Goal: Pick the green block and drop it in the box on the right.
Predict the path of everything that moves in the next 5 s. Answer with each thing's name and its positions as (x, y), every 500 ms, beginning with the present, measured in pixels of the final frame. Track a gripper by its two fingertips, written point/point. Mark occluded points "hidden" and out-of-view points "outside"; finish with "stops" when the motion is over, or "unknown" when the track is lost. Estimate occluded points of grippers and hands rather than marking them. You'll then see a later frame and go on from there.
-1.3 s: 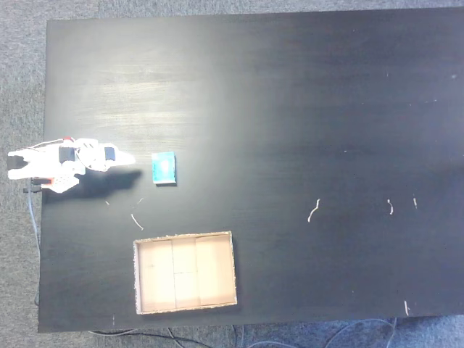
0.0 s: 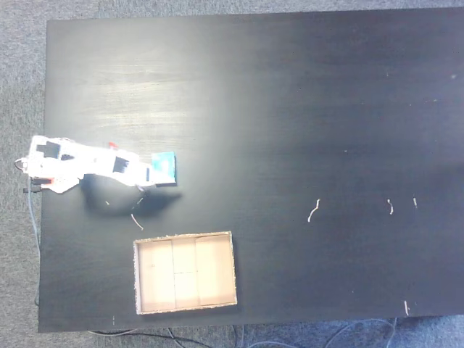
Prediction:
blue-green block: (164, 168) (164, 168) (137, 215) (147, 256) (169, 273) (174, 275) stops
gripper: (150, 183)/(127, 181) (156, 170)/(135, 172) (158, 188)/(147, 189) (153, 273)/(145, 268) (160, 268)/(141, 257) (126, 168)/(124, 169) (139, 167)/(139, 167) (139, 157)/(139, 157) stops

